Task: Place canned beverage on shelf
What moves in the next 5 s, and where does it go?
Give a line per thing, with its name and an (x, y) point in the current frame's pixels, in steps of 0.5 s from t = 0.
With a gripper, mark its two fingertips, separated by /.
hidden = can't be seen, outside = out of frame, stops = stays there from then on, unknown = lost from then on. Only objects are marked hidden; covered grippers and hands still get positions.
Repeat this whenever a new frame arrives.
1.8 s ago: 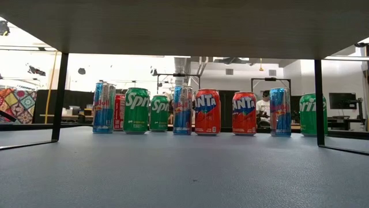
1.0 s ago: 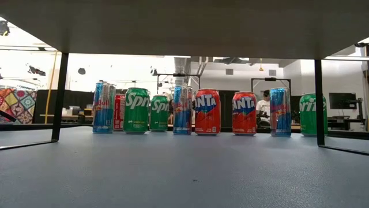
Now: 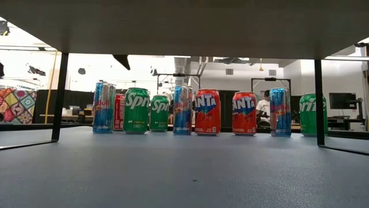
red Coca-Cola can: (120, 113) (120, 113) (120, 113) (120, 113) (120, 113) (120, 113) (118, 112) (114, 93) (108, 67) hidden hidden
black robot gripper: (126, 57)/(129, 70) (122, 71)/(126, 79) (117, 88)/(123, 90) (115, 95)/(123, 96) (112, 103)/(122, 102) (113, 106)/(121, 105) (114, 105)/(119, 105) (114, 83)/(115, 84) (107, 53)/(109, 56) outside outside

